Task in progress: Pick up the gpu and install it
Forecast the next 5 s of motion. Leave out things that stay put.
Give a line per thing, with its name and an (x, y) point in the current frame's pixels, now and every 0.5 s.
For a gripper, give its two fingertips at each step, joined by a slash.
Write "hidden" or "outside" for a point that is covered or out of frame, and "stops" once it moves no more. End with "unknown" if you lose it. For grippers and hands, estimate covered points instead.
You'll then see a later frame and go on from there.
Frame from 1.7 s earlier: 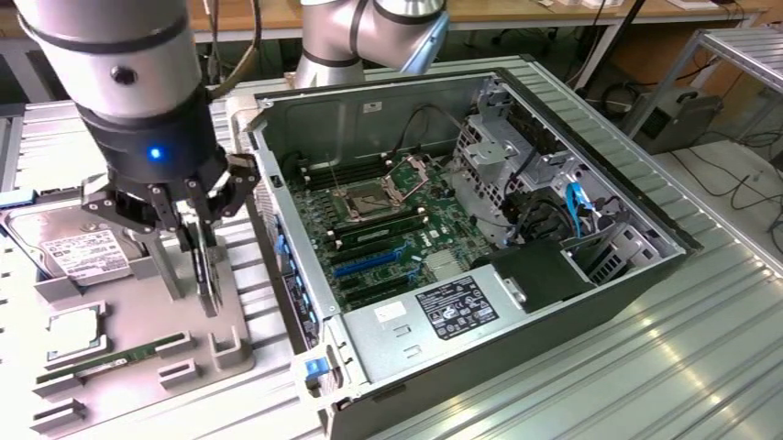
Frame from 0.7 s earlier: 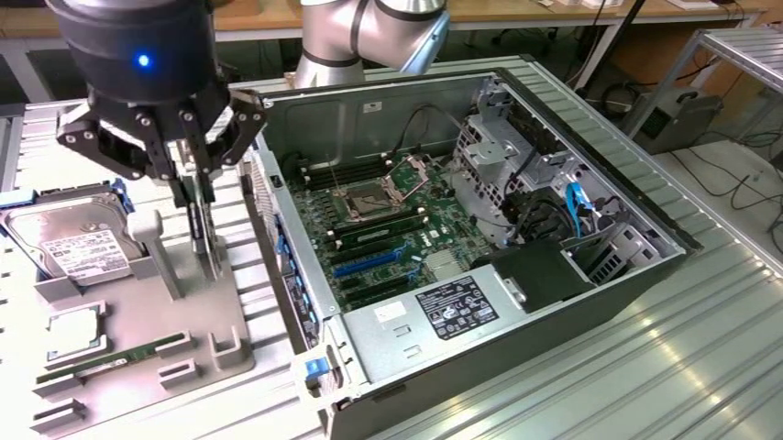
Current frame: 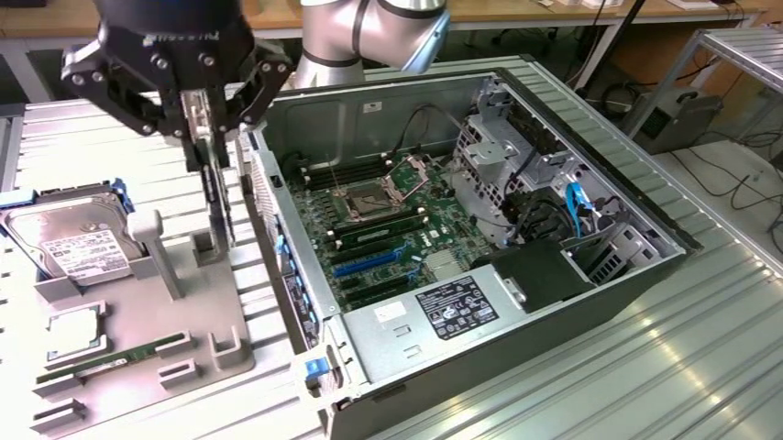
graphics card with black fan: (212, 174) (241, 158) (268, 148) (294, 144) (320, 141) (347, 139) (371, 140) (390, 143) (403, 146) (414, 150) (419, 152)
gripper: (229, 148)/(207, 151) (252, 128)/(231, 130) (285, 121)/(265, 123) (313, 117)/(293, 119) (338, 116)/(319, 117) (364, 118)/(346, 120) (386, 123)/(370, 125) (405, 128)/(390, 129) (415, 133)/(401, 135) (426, 139)/(412, 140) (432, 144)/(418, 145)

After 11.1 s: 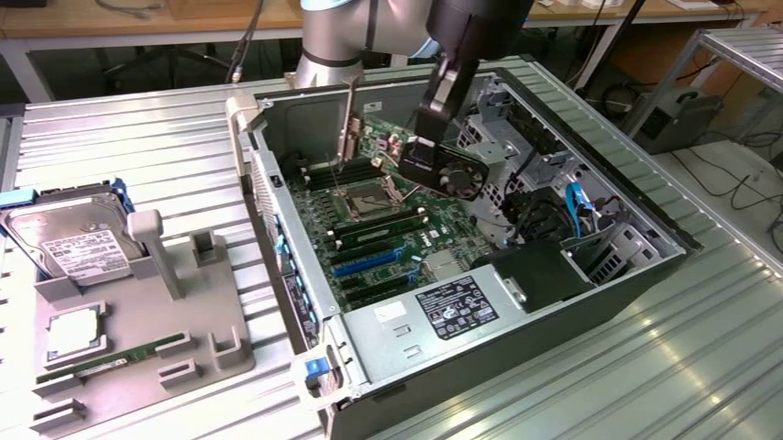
graphics card with black fan: (414, 156) (412, 160) (411, 164) (410, 168) (409, 172) (408, 176) (405, 181) (402, 186) (399, 192) (391, 198) (384, 204)
gripper: (428, 148)/(424, 157) (426, 150)/(424, 159) (425, 152)/(425, 162) (424, 154)/(425, 165) (423, 157)/(426, 167) (422, 160)/(426, 170) (421, 164)/(426, 174) (420, 168)/(426, 178) (416, 175)/(423, 185) (405, 182)/(411, 192) (395, 188)/(401, 199)

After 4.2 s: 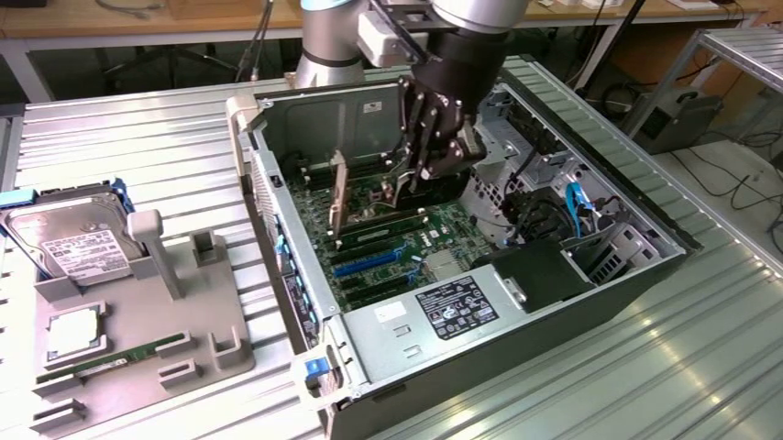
graphics card with black fan: (398, 194) (387, 200) (382, 206) (379, 211) (377, 218) (375, 224) (374, 229) (373, 234) (372, 238) stops
gripper: (412, 178)/(418, 188) (400, 185)/(406, 195) (393, 191)/(399, 202) (389, 198)/(395, 209) (387, 203)/(393, 214) (385, 210)/(391, 220) (383, 218)/(388, 228) (379, 224)/(385, 235) (376, 229)/(381, 239) stops

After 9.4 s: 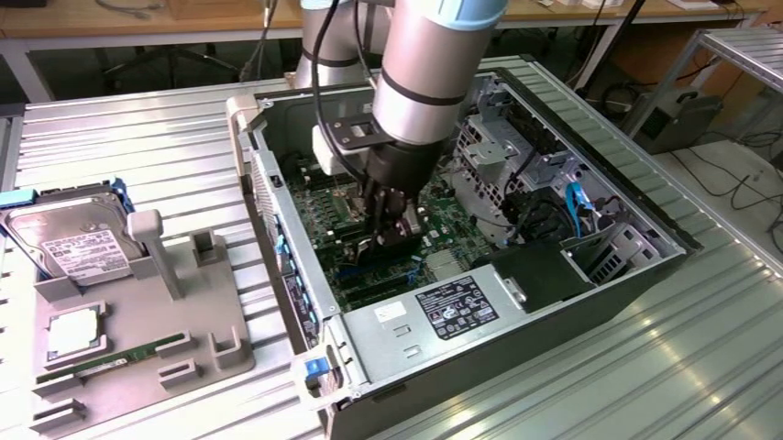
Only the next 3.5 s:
gripper: (371, 231)/(379, 246) (371, 226)/(378, 240) (368, 231)/(369, 232) (365, 231)/(365, 232) (363, 234)/(363, 235) (362, 237)/(362, 238) (363, 233)/(364, 233) (367, 220)/(368, 220)

